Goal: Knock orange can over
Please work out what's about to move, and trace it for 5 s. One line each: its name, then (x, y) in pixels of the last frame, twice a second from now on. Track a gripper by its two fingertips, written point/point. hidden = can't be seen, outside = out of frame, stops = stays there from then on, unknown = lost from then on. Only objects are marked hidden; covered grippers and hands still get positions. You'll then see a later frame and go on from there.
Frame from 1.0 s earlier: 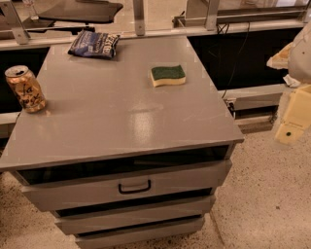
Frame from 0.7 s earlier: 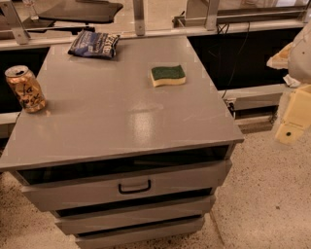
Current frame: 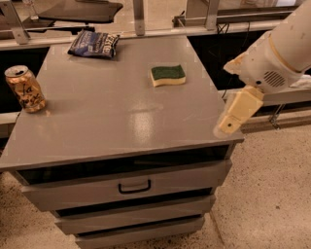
orange soda can: (26, 89) (26, 89) (26, 89) (26, 89) (26, 89) (26, 89) (26, 89) (26, 89) (26, 89) (25, 90) (38, 83)
robot gripper: (219, 134)/(225, 68) (169, 118)/(180, 59) (153, 113)/(165, 56) (134, 106)/(150, 52) (105, 100)/(123, 49) (71, 95)/(90, 46) (37, 90)/(57, 43) (25, 99)/(41, 50) (13, 107)/(25, 57) (8, 104)/(21, 69) (22, 90)/(35, 66)

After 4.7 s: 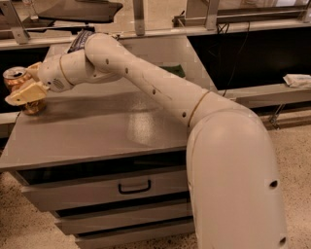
orange soda can: (24, 91) (45, 80) (68, 66) (83, 69) (90, 76) (92, 83) (86, 91) (79, 98) (80, 102) (80, 99) (80, 99)
robot gripper: (7, 100)/(22, 73) (29, 85)/(42, 63) (53, 70)/(65, 49) (72, 77)/(76, 55) (82, 87)/(81, 63) (86, 96)/(82, 72) (89, 105)/(79, 72) (92, 112)/(77, 67) (95, 113)/(78, 61) (100, 113)/(92, 60) (111, 109)/(117, 52)

